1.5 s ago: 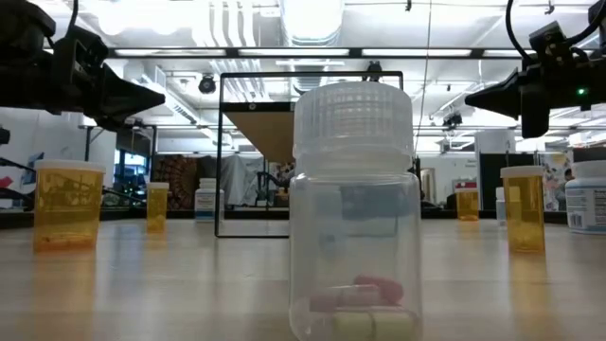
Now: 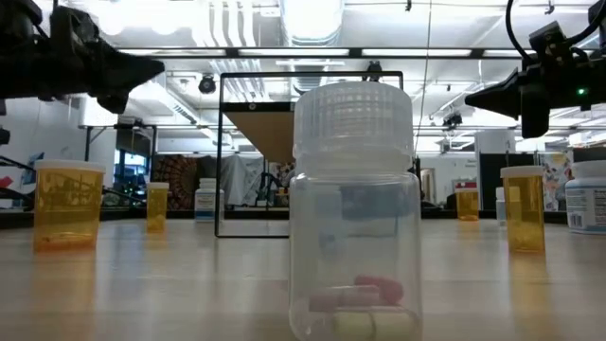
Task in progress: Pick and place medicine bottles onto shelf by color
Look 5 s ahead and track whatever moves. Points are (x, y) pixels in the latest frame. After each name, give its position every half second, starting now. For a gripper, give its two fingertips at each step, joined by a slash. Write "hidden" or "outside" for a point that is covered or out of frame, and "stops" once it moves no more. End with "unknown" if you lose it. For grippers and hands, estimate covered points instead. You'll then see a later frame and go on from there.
robot's left gripper: (168, 76)/(168, 75) (182, 34)/(182, 34) (186, 41)/(185, 40) (145, 31)/(145, 30) (125, 69)/(119, 48) (74, 120)/(93, 107) (58, 160)/(87, 151) (59, 173)/(86, 164) (57, 185)/(77, 177) (73, 161)/(77, 149) (86, 140)/(83, 134)

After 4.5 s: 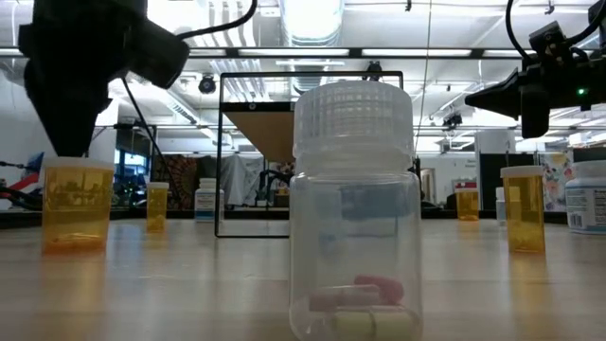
wide amber pill bottle: (78, 206) (78, 206) (78, 206) (79, 206) (81, 207) (78, 199) (185, 60) (249, 11) (256, 63) (255, 78) (254, 81)
robot's left gripper: (73, 161)/(77, 149) (86, 140)/(83, 134) (89, 130)/(62, 113) (109, 140)/(46, 126) (109, 179)/(45, 183) (103, 170)/(56, 170) (182, 25)/outside (246, 6)/outside (254, 70)/(250, 61) (253, 81)/(249, 72) (253, 81)/(248, 70)

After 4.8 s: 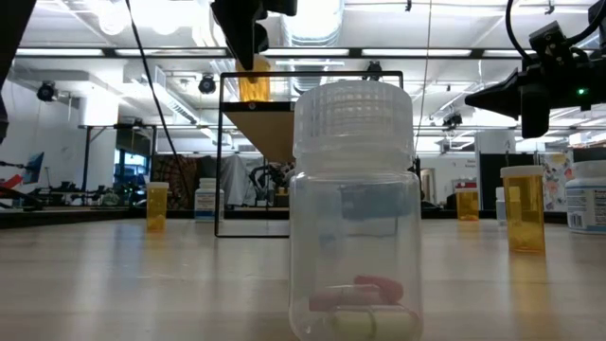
robot's left gripper: (252, 82)/(247, 71) (259, 79)/(255, 67) (267, 66)/(264, 53) (276, 34)/(274, 14) (289, 19)/(287, 12) (243, 30)/(243, 30) (200, 44)/(200, 44) (195, 61)/(195, 61) (208, 76)/(208, 76) (203, 71)/(203, 71) (205, 79)/(205, 79)
robot's right gripper: (463, 115)/(463, 115) (463, 115)/(463, 115) (463, 115)/(463, 115) (463, 115)/(463, 115) (463, 115)/(463, 115) (463, 115)/(463, 115) (463, 115)/(463, 115) (461, 103)/(461, 103) (461, 77)/(461, 77) (459, 96)/(462, 100) (484, 130)/(502, 137)

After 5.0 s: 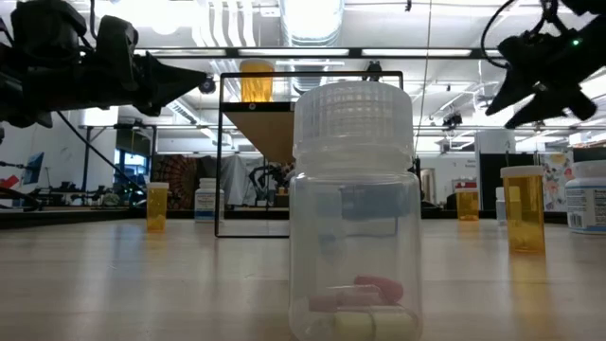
small translucent white bottle: (506, 207) (506, 207) (506, 207) (501, 206) (496, 205) (464, 170) hidden hidden hidden (281, 100) (279, 100)
robot's right gripper: (484, 130)/(502, 137) (498, 170)/(531, 171) (492, 185)/(522, 183) (491, 195)/(514, 193) (482, 201)/(495, 199) (449, 162)/(460, 163) (374, 95)/(380, 100) (302, 90)/(307, 96) (274, 97)/(277, 103) (268, 100)/(271, 106) (265, 97)/(269, 106)

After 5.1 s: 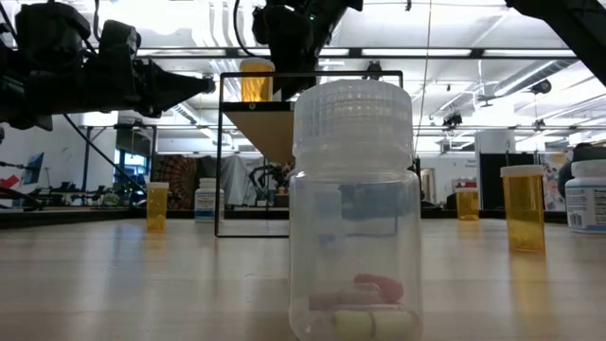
robot's right gripper: (265, 98)/(269, 106) (269, 63)/(274, 76) (294, 96)/(294, 96) (284, 116)/(284, 116) (281, 112)/(281, 112) (312, 84)/(312, 85) (376, 54)/(376, 54) (430, 65)/(430, 65) (460, 67)/(466, 78) (497, 111)/(513, 125) (516, 143)/(540, 157)

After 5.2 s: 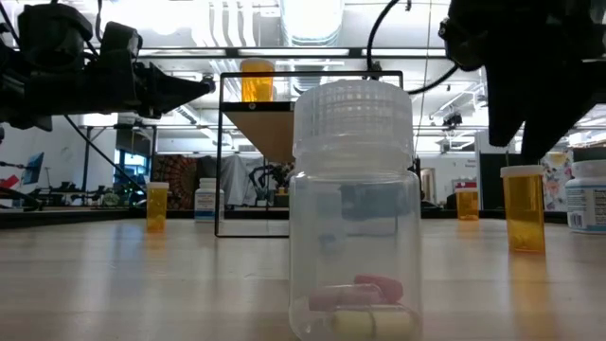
slim amber pill bottle: (525, 209) (526, 208) (527, 204) (462, 153) (396, 102) (358, 86) (337, 94) (317, 101) (305, 106) (301, 108) (300, 108)
robot's left gripper: (208, 88)/(208, 88) (209, 87)/(209, 87) (209, 88)/(209, 88) (209, 88)/(209, 88) (210, 86)/(210, 86) (210, 86)/(210, 86) (210, 87)/(210, 87) (210, 86)/(210, 86) (210, 86)/(210, 85) (210, 85)/(210, 85) (228, 83)/(228, 83)
robot's right gripper: (503, 145)/(531, 164) (519, 176)/(539, 187) (522, 180)/(531, 186) (500, 66)/(506, 75) (399, 55)/(402, 59) (320, 100)/(320, 100) (306, 98)/(305, 100) (305, 96)/(305, 99) (300, 93)/(300, 97) (297, 84)/(298, 88) (347, 61)/(347, 61)

